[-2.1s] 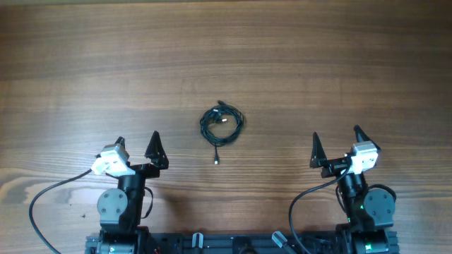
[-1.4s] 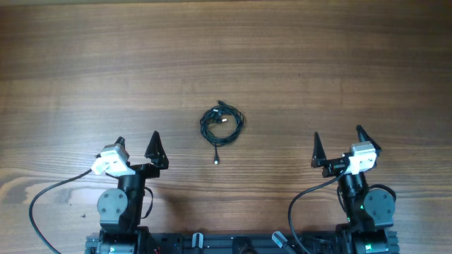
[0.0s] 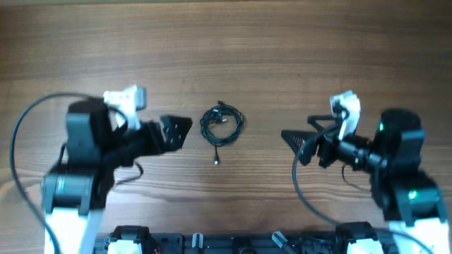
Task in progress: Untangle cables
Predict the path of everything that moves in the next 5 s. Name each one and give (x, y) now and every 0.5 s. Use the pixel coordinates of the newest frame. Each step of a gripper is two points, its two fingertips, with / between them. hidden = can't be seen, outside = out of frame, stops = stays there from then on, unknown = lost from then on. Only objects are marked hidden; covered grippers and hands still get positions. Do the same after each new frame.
tangled black cable bundle: (222, 126) (222, 126) (222, 126) (222, 126) (222, 127) (223, 132) (225, 112) (249, 96) (292, 98) (342, 91) hidden
robot's left gripper: (161, 125)/(190, 121) (169, 119)/(192, 112) (193, 125)/(212, 120) (193, 124)/(210, 119) (200, 128)/(209, 125) (204, 142)/(207, 140) (208, 105)/(209, 105) (203, 102)/(203, 102) (201, 112)/(204, 111) (183, 118)/(192, 116) (181, 110)/(217, 104)
robot's right gripper: (284, 132)/(309, 118) (296, 127)/(325, 127) (269, 141)/(301, 134) (258, 150)/(291, 138) (253, 149)/(285, 137) (247, 145)/(278, 134) (254, 131)/(281, 123) (231, 107)/(251, 100) (248, 99)/(248, 99) (284, 94)/(284, 94) (360, 79)/(388, 97)

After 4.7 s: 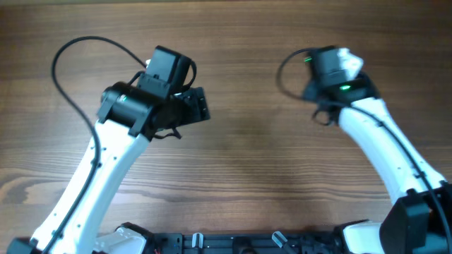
tangled black cable bundle: hidden (349, 90) (338, 89) (279, 91) (265, 93) (267, 102) (267, 103) (261, 100) (238, 92) (210, 86) (205, 81)
robot's left gripper: (173, 115)/(204, 107) (190, 114)/(226, 110) (200, 117)/(236, 117) (215, 111)/(244, 113) (236, 98)/(265, 108) (231, 84)/(261, 95) (239, 78)/(260, 84) (254, 82)/(257, 83) (214, 86)/(215, 86) (178, 80)/(178, 80) (184, 85)/(184, 85)
robot's right gripper: (320, 88)/(328, 92) (365, 87)/(390, 105) (353, 99)/(354, 100) (293, 83)/(294, 83) (278, 91)/(279, 91) (285, 99)/(286, 98) (277, 109)/(278, 108) (277, 113)/(278, 112) (277, 115)/(312, 103) (224, 118)/(239, 101) (208, 108)/(220, 96)

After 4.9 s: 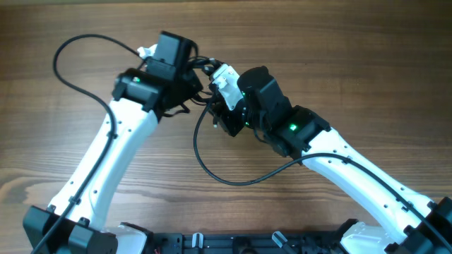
tangled black cable bundle: (205, 81) (208, 84) (211, 86) (205, 89) (196, 89) (216, 85) (225, 89) (228, 86) (236, 89) (241, 86) (224, 88)
robot's left gripper: (186, 86)/(186, 86) (189, 84)/(189, 84) (193, 90)/(193, 90) (182, 98)/(182, 97) (173, 87)/(173, 87) (203, 82)/(203, 82) (213, 87)/(213, 87) (213, 86)/(214, 86) (204, 87)/(204, 87) (206, 80)/(206, 80) (189, 83)/(189, 83)
robot's right gripper: (208, 108)/(220, 96) (208, 100)/(211, 97) (295, 95)/(295, 95) (332, 98)/(333, 98) (249, 110)/(273, 96) (224, 112)/(240, 97) (230, 95)/(239, 88) (232, 94)/(232, 94) (294, 88)/(295, 88) (304, 89)/(304, 89) (300, 93)/(301, 93)

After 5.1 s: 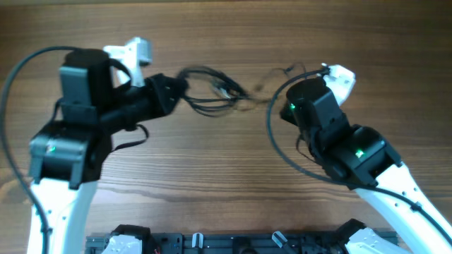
tangled black cable bundle: (220, 91) (185, 92) (227, 111) (219, 112) (208, 103) (208, 92) (209, 95) (210, 97) (219, 94) (142, 106) (182, 113)
robot's left gripper: (184, 83)/(184, 83) (162, 81)/(162, 80) (215, 98)/(215, 99) (207, 97)/(207, 97) (197, 88)/(198, 88) (200, 78)/(200, 78) (200, 79)/(200, 79) (197, 81)/(197, 81) (196, 84)/(196, 84) (117, 98)/(117, 98) (192, 94)/(193, 94)
robot's right gripper: (301, 92)/(307, 95) (244, 88)/(281, 73) (243, 91)/(251, 85) (250, 95)/(271, 85) (225, 117)/(230, 110) (201, 121)/(213, 105) (206, 99)/(206, 99) (211, 101)/(211, 101) (248, 99)/(248, 99) (361, 100)/(361, 100) (276, 94)/(303, 87)

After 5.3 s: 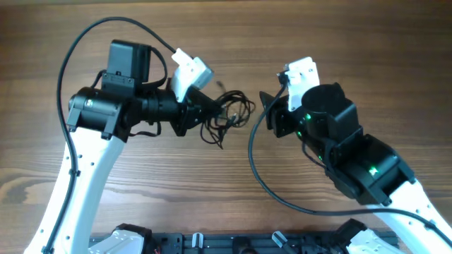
tangled black cable bundle: (227, 115) (222, 106) (218, 96) (216, 91) (218, 89) (217, 86) (216, 87) (217, 87) (220, 88) (225, 94) (213, 99)
robot's left gripper: (220, 109)/(221, 109) (231, 111)/(232, 111) (203, 71)/(203, 71) (214, 76)/(214, 76) (212, 68)/(212, 68) (212, 68)/(212, 68) (210, 70)/(210, 70) (217, 69)/(217, 69) (215, 70)/(215, 70) (192, 77)/(192, 77) (168, 86)/(168, 86)
robot's right gripper: (261, 93)/(287, 83) (249, 88)/(273, 78) (228, 123)/(256, 95) (221, 104)/(245, 86) (228, 94)/(255, 84) (220, 101)/(236, 94) (219, 102)/(220, 102) (216, 100)/(227, 94) (227, 100)/(227, 100) (305, 89)/(305, 89) (329, 96)/(329, 96)

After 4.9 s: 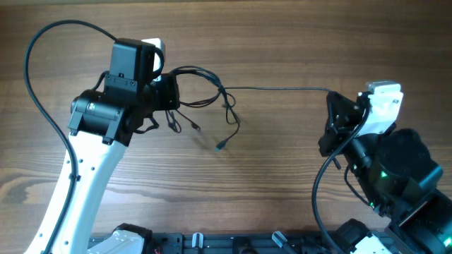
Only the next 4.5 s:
tangled black cable bundle: (210, 98) (222, 105) (237, 115) (236, 112) (231, 106) (229, 103) (231, 106) (230, 105) (226, 103) (224, 102)
robot's left gripper: (168, 86)/(168, 86) (188, 91)/(189, 91) (216, 104)/(217, 104) (235, 109)/(235, 109) (213, 92)/(214, 92) (215, 88)/(215, 88) (215, 95)/(216, 95) (218, 93)/(218, 93) (209, 88)/(209, 88) (211, 88)/(211, 89)
robot's right gripper: (331, 95)/(331, 95) (293, 100)/(293, 100) (260, 81)/(260, 80) (245, 79)/(245, 79) (247, 90)/(247, 90) (229, 107)/(248, 95) (254, 98)/(293, 89) (238, 94)/(273, 79) (267, 118)/(306, 103) (239, 105)/(272, 92)

